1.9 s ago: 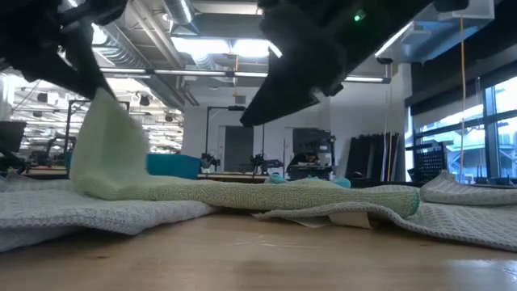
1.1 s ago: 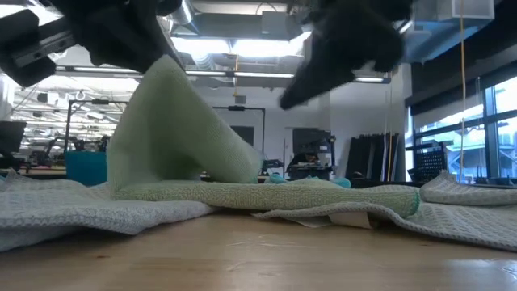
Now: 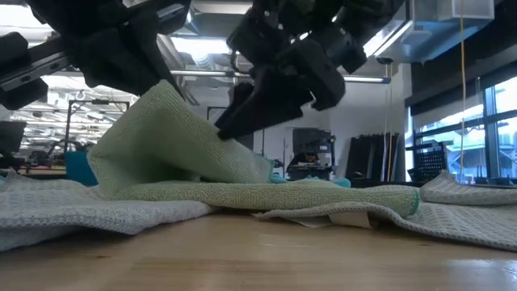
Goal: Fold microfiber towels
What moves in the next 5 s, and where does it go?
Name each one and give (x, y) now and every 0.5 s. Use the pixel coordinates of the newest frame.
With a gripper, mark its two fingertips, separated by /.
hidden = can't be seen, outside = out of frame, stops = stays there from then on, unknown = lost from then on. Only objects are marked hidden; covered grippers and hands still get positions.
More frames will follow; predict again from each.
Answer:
light green microfiber towel: (225, 167) (225, 167) (234, 161) (250, 151) (262, 161) (282, 168) (291, 167) (294, 164) (298, 163) (303, 169) (308, 175)
robot's left gripper: (178, 106)/(178, 106) (182, 105)/(182, 105) (197, 92)/(197, 92) (231, 63)/(231, 63) (254, 67)/(254, 67) (312, 79)/(312, 79) (334, 98)/(334, 98) (340, 95)/(339, 99) (344, 94)/(342, 99) (343, 96)/(342, 107) (298, 92)/(296, 107)
robot's right gripper: (222, 140)/(208, 142) (230, 171)/(218, 169) (241, 154)/(240, 154) (277, 153)/(276, 153) (281, 154)/(280, 153) (320, 155)/(317, 154) (345, 181)/(336, 178) (342, 179)/(326, 171) (355, 179)/(338, 171) (350, 147)/(335, 140) (385, 149)/(367, 147)

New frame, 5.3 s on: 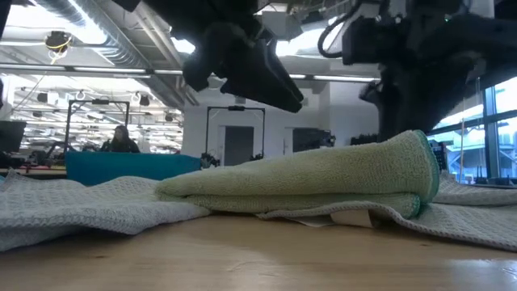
light green microfiber towel: (311, 179) (311, 179) (311, 179) (311, 179) (310, 180) (304, 185) (300, 188) (296, 185) (292, 183) (290, 188) (297, 192)
robot's left gripper: (300, 101)/(298, 110) (298, 108)/(293, 118) (264, 126)/(258, 138) (186, 130)/(161, 143) (191, 177)/(167, 203) (198, 175)/(171, 203) (210, 157)/(188, 185) (216, 152)/(195, 179) (239, 119)/(223, 145) (214, 126)/(195, 149) (196, 169)/(174, 190)
robot's right gripper: (397, 159)/(383, 159) (395, 187)/(391, 189) (396, 156)/(386, 164) (369, 81)/(352, 88) (370, 123)/(346, 116) (385, 187)/(357, 169) (365, 184)/(345, 165) (335, 189)/(316, 168) (301, 184)/(296, 157) (298, 219)/(294, 189) (299, 218)/(296, 202)

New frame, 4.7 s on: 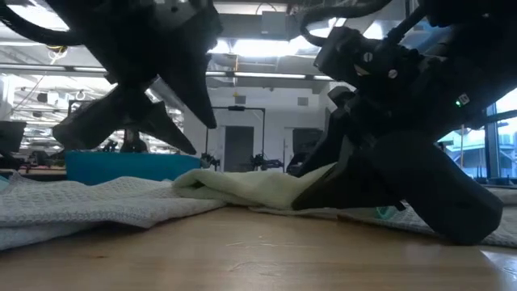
light green microfiber towel: (288, 190) (302, 193) (316, 196) (358, 194) (374, 191) (376, 191) (378, 191) (381, 190) (384, 187) (364, 167) (269, 136)
grey waffle-weave towel: (90, 206) (85, 205) (80, 204) (70, 200) (68, 199) (68, 199) (72, 200) (78, 201) (83, 201) stops
grey waffle-weave towel: (408, 213) (416, 215) (425, 216) (441, 219) (444, 220) (444, 220) (446, 220) (447, 220) (448, 220) (442, 218) (424, 213)
robot's left gripper: (212, 130)/(194, 154) (196, 177)/(175, 195) (201, 185)/(178, 202) (166, 144)/(142, 163) (239, 95)/(232, 72) (219, 165)/(238, 129) (218, 208)/(244, 179) (256, 226)/(286, 194) (289, 201)/(298, 190) (294, 132)/(294, 132) (246, 87)/(246, 87)
robot's right gripper: (298, 216)/(294, 192) (303, 222)/(300, 206) (359, 251)/(347, 229) (409, 234)/(391, 210) (401, 61)/(386, 63) (405, 93)/(396, 84) (404, 101)/(398, 92) (467, 62)/(451, 59) (479, 50)/(461, 50) (489, 54)/(468, 54) (487, 53)/(466, 54)

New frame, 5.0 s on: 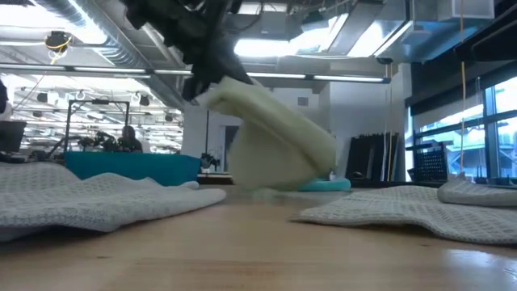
light green microfiber towel: (272, 137) (227, 116) (169, 138) (152, 148) (138, 157) (130, 161) hidden hidden hidden hidden hidden
robot's left gripper: (249, 88)/(249, 88) (212, 80)/(212, 80) (158, 116)/(158, 116) (137, 137)/(137, 137) (129, 152)/(129, 152) (122, 152)/(128, 154) (123, 131)/(131, 134) (151, 135)/(157, 137) (181, 95)/(184, 95) (163, 110)/(164, 110) (166, 100)/(169, 102)
robot's right gripper: (487, 53)/(466, 54) (469, 59)/(452, 58) (457, 65)/(443, 63) (462, 63)/(446, 63) (456, 66)/(441, 65) (455, 65)/(441, 65) (457, 67)/(442, 66) (389, 95)/(386, 91) (329, 155)/(329, 139) (319, 176)/(313, 165) (320, 187)/(313, 178)

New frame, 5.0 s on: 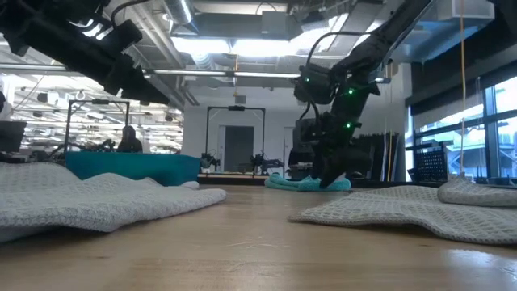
teal microfiber towel: (307, 184) (307, 184) (284, 181) (255, 168) (249, 166) (249, 166) (246, 160) (230, 133) (206, 117) (160, 137) (146, 149)
robot's left gripper: (166, 100)/(169, 102) (172, 90)/(175, 90) (184, 74)/(182, 81) (201, 104)/(192, 117) (231, 127)/(228, 144) (239, 148)/(236, 164) (244, 150)/(244, 162) (243, 147)/(243, 147) (199, 96)/(199, 96) (165, 128)/(165, 128) (142, 154)/(142, 154)
robot's right gripper: (321, 188)/(313, 179) (313, 194)/(309, 189) (280, 178)/(280, 177) (253, 147)/(253, 147) (252, 145)/(252, 145) (250, 143)/(250, 143) (252, 144)/(251, 144) (253, 121)/(251, 122) (274, 79)/(270, 86) (271, 89)/(266, 93) (267, 87)/(263, 91)

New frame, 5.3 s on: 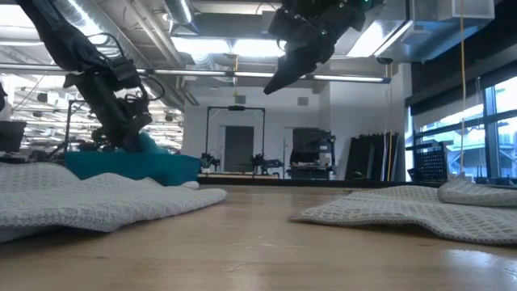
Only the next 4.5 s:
teal microfiber towel: (145, 155) (143, 154) (141, 152) (139, 151) (137, 162) stops
robot's left gripper: (140, 158)/(140, 158) (139, 145)/(141, 146) (139, 127)/(143, 130) (167, 120)/(170, 124) (142, 159)/(146, 163) (161, 131)/(165, 135) (167, 96)/(165, 93) (171, 71)/(168, 67) (204, 69)/(201, 68) (205, 67)/(198, 65)
robot's right gripper: (269, 89)/(265, 93) (274, 92)/(269, 96) (275, 90)/(270, 96) (270, 83)/(263, 89) (275, 100)/(267, 107) (275, 101)/(267, 108) (252, 100)/(245, 117) (296, 153)/(292, 164) (399, 150)/(394, 144) (431, 177)/(419, 183)

